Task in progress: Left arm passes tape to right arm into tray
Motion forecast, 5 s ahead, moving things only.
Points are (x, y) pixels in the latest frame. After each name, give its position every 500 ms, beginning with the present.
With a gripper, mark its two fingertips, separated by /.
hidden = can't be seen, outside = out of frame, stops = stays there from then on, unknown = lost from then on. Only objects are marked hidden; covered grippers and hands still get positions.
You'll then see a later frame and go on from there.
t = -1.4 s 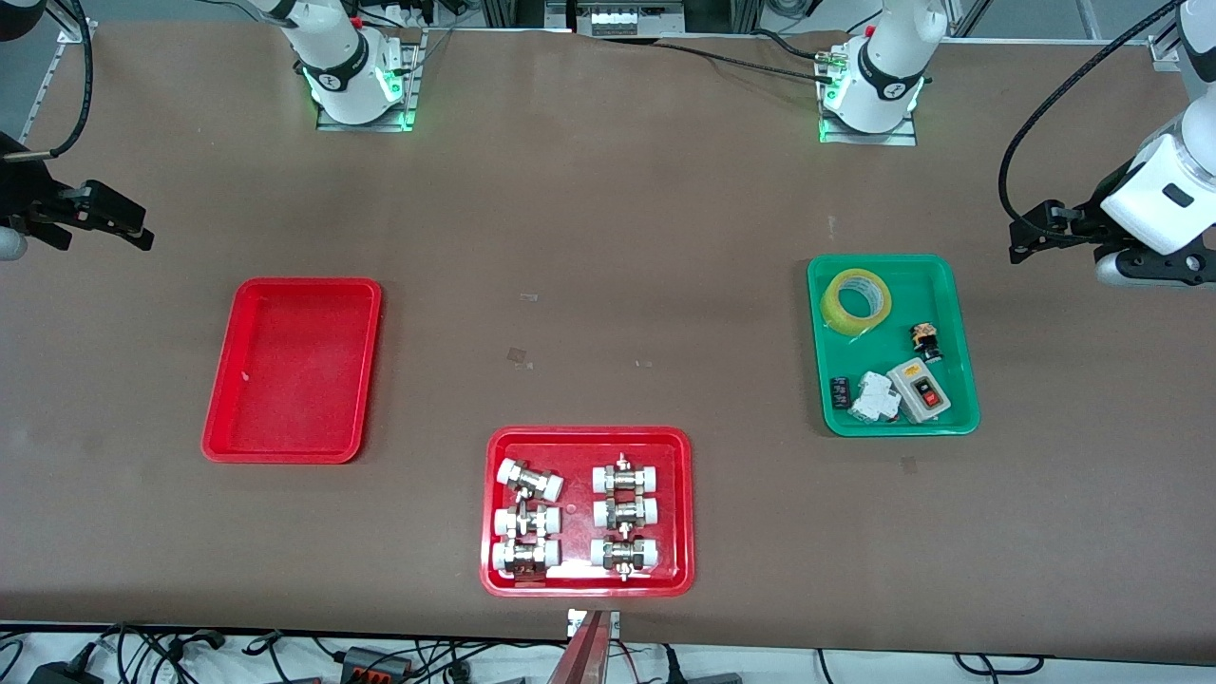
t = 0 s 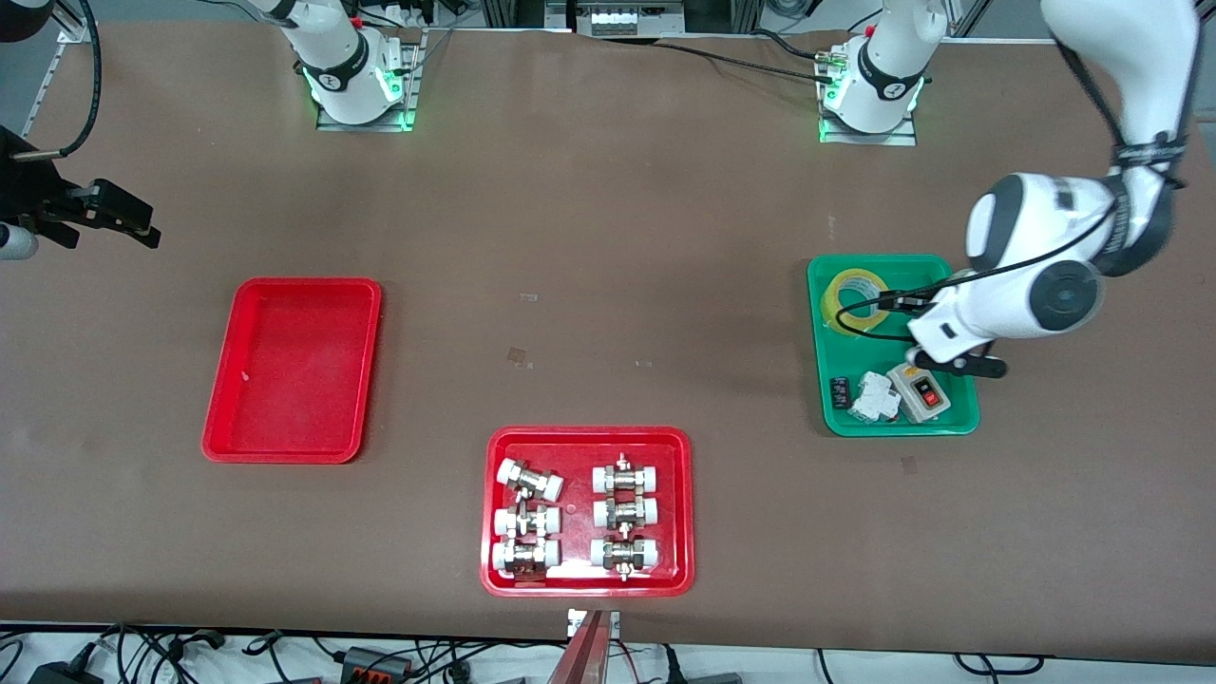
yellow tape roll: (855, 300) (855, 300) (855, 300) (856, 296) (861, 284) (830, 263) (722, 285) (661, 311) (614, 331) stops
robot's left gripper: (887, 305)/(942, 312) (866, 305)/(916, 311) (862, 306)/(899, 310) (874, 307)/(885, 308) (873, 301)/(884, 303) (865, 262)/(879, 267) (744, 301)/(756, 307) (648, 329)/(660, 333) (639, 333)/(651, 337) stops
robot's right gripper: (78, 241)/(153, 242) (81, 242)/(156, 242) (91, 235)/(164, 235) (96, 230)/(168, 230) (100, 226)/(172, 226) (134, 223)/(201, 220) (264, 252)/(308, 245) (404, 296)/(447, 280) (471, 324)/(504, 301) (533, 347)/(564, 319) (572, 344)/(606, 314)

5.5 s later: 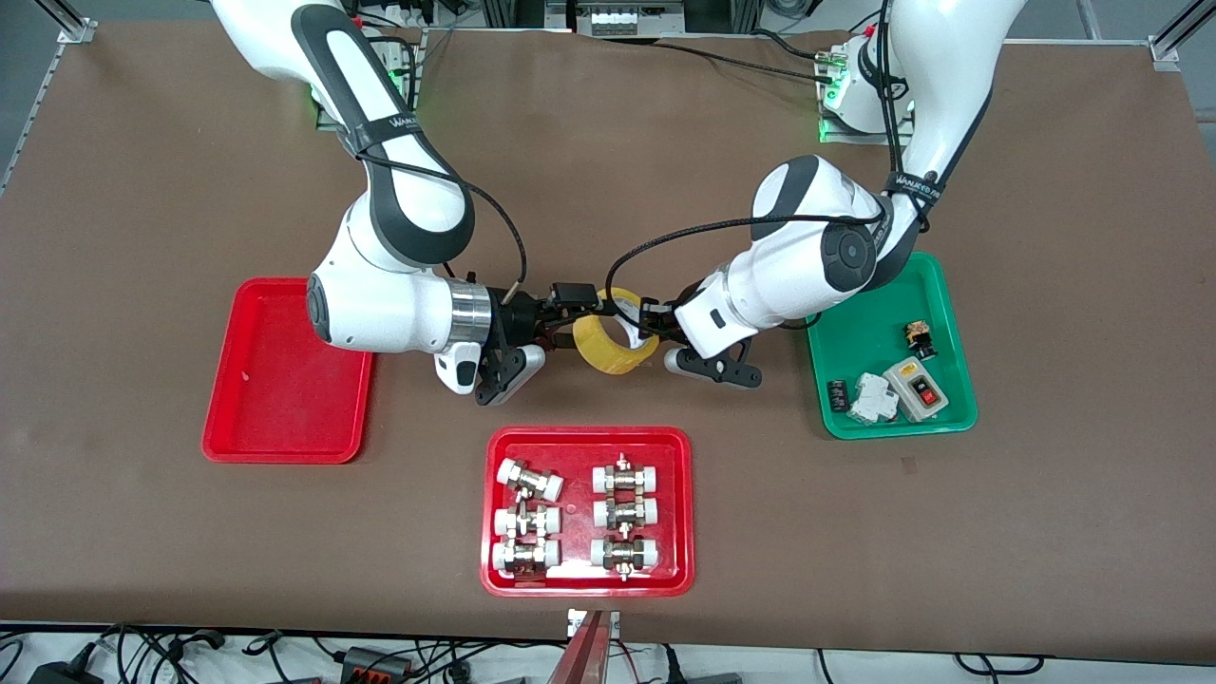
yellow tape roll: (614, 331) (614, 331) (614, 331) (614, 331) (615, 331) (616, 331) (598, 336) (468, 361) (341, 370) (312, 362) (313, 361)
robot's left gripper: (639, 334)/(651, 337) (640, 334)/(651, 338) (640, 334)/(651, 338) (640, 335)/(652, 338) (640, 335)/(652, 338) (638, 339)/(675, 348) (732, 329)/(783, 344) (752, 320)/(803, 340) (755, 317)/(807, 338) (768, 306)/(824, 328) (810, 290)/(868, 315)
robot's right gripper: (577, 341)/(612, 310) (579, 340)/(612, 311) (579, 339)/(612, 310) (585, 334)/(611, 312) (587, 334)/(607, 317) (588, 333)/(607, 316) (580, 333)/(600, 316) (442, 362)/(461, 350) (302, 365)/(315, 361) (285, 358)/(296, 352) (289, 358)/(299, 352)

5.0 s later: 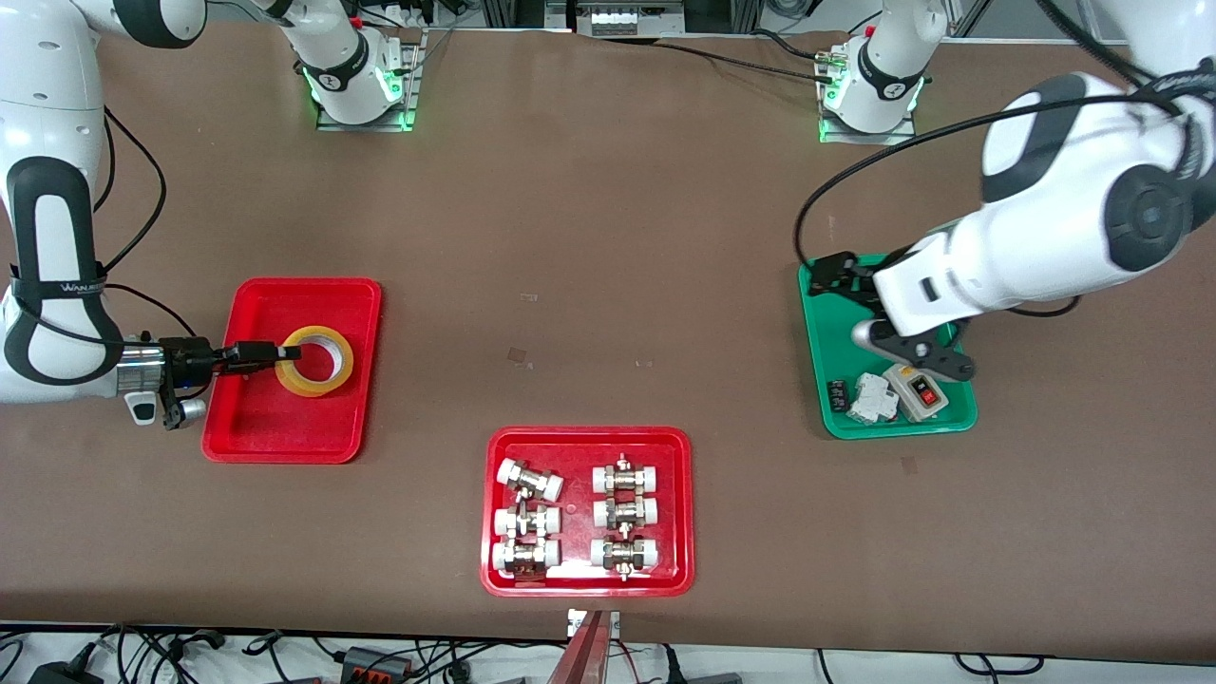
yellow tape roll: (313, 361) (312, 367) (311, 371) (307, 376) (303, 382) stops
robot's left gripper: (810, 290)/(869, 315) (897, 277)/(958, 303) (992, 279)/(1060, 295) (1002, 263)/(1071, 279) (986, 237)/(1054, 244) (987, 237)/(1055, 243) (985, 237)/(1059, 241) (965, 233)/(1039, 240) stops
robot's right gripper: (289, 358)/(299, 352) (287, 366)/(297, 359) (286, 369)/(298, 360) (274, 378)/(296, 364) (254, 396)/(289, 373) (183, 381)/(237, 360) (130, 294)/(200, 288) (70, 331)/(150, 330) (59, 322)/(137, 320) (70, 281)/(149, 279) (82, 258)/(159, 256)

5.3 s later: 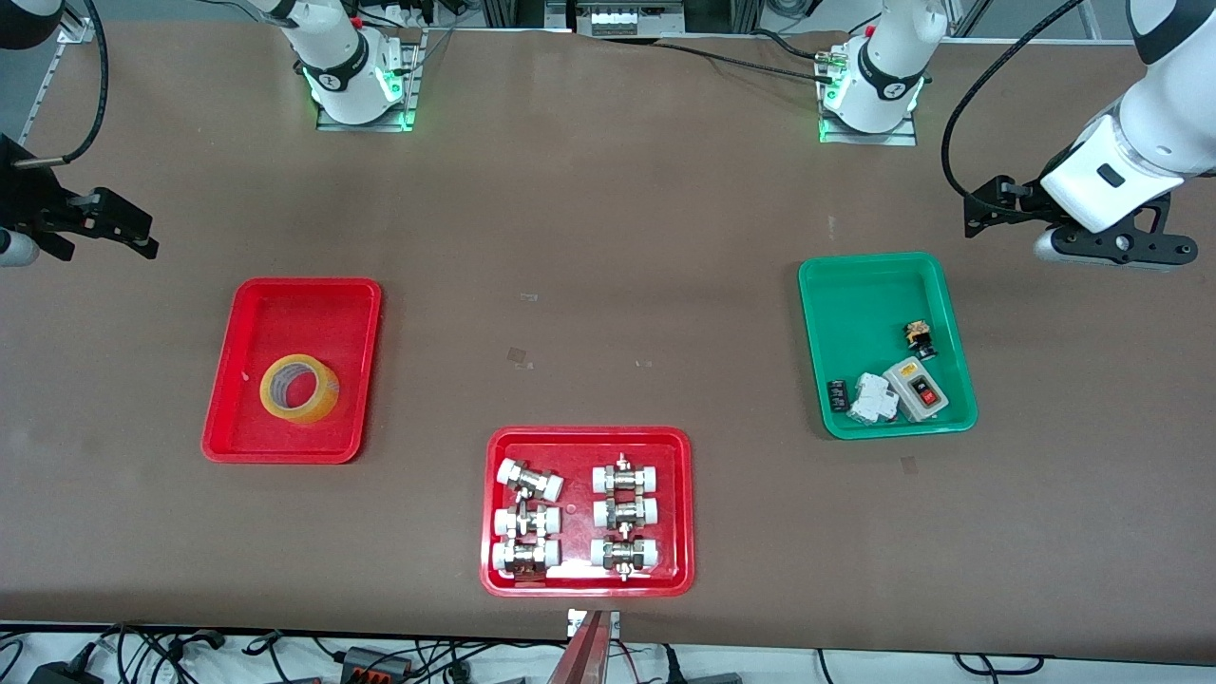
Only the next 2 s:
robot's left gripper: (968, 232)/(1042, 239) (962, 232)/(1037, 240) (945, 232)/(1021, 243) stops

